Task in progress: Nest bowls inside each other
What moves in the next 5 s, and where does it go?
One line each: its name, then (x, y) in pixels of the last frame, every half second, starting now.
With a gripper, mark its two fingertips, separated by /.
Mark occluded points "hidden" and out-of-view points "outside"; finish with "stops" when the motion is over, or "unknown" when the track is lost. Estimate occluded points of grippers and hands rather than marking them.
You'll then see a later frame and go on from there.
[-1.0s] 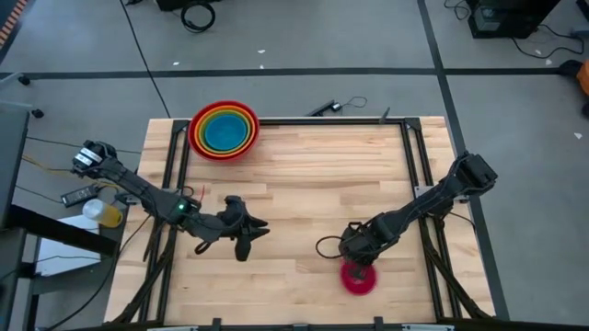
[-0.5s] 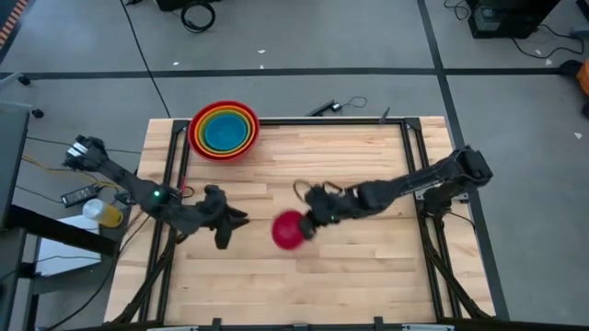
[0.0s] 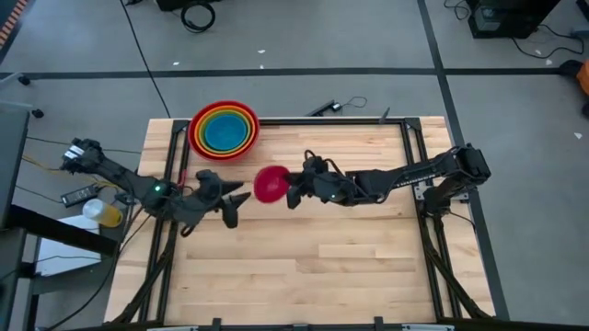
small pink bowl: (271, 184) (280, 157) (276, 162) (266, 159) (249, 148) (230, 131) (227, 132) stops
robot's left gripper: (244, 184)/(250, 193) (255, 166)/(265, 180) (260, 161)/(266, 168) (256, 156)/(256, 156) (238, 140)/(238, 140) (220, 133)/(221, 133) (214, 135)/(222, 134) (222, 117)/(229, 119) (229, 146)/(232, 152) (251, 182)/(252, 190) (239, 177)/(239, 179)
robot's right gripper: (283, 177)/(284, 176) (296, 152)/(297, 151) (293, 159)/(294, 158) (284, 169)/(292, 165) (288, 161)/(296, 159) (295, 135)/(302, 133) (301, 123)/(307, 122) (286, 153)/(289, 150) (287, 200)/(287, 199) (327, 186)/(327, 186) (341, 187)/(341, 187)

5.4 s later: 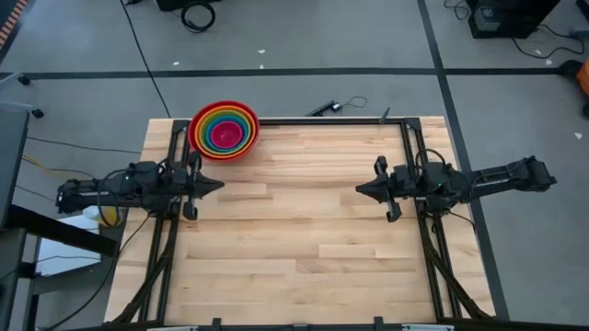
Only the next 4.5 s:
robot's left gripper: (225, 185)/(225, 185) (219, 179)/(219, 180) (229, 185)/(229, 185) (230, 197)/(230, 197) stops
robot's right gripper: (356, 189)/(356, 189) (368, 184)/(368, 184) (374, 193)/(374, 193) (370, 191)/(370, 191) (369, 188)/(369, 188) stops

